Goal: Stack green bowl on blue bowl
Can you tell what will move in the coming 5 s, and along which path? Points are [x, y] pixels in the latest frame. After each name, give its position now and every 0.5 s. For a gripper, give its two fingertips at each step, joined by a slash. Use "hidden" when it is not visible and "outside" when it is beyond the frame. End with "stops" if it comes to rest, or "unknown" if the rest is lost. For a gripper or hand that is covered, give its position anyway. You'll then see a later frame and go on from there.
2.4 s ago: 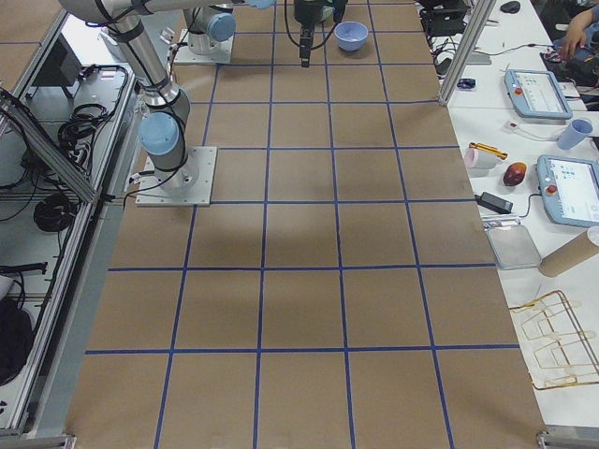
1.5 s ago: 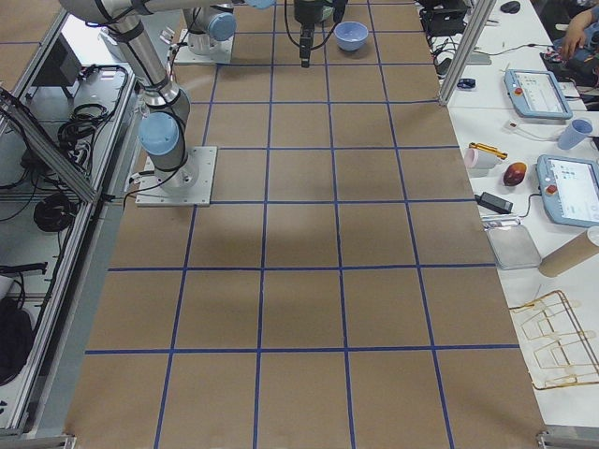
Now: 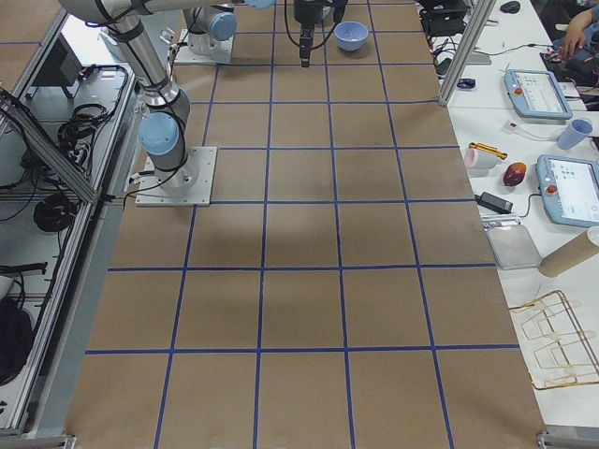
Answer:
green bowl: [320, 11] [320, 11] hidden hidden hidden [358, 11] [358, 15] [356, 18] [354, 23] [352, 32] [352, 32]
right gripper: [317, 11]/[315, 3] [317, 9]/[316, 5] outside outside outside [352, 10]/[351, 7] [352, 14]/[352, 12] [351, 17]/[351, 14] [350, 17]/[350, 11] [351, 16]/[350, 7] outside

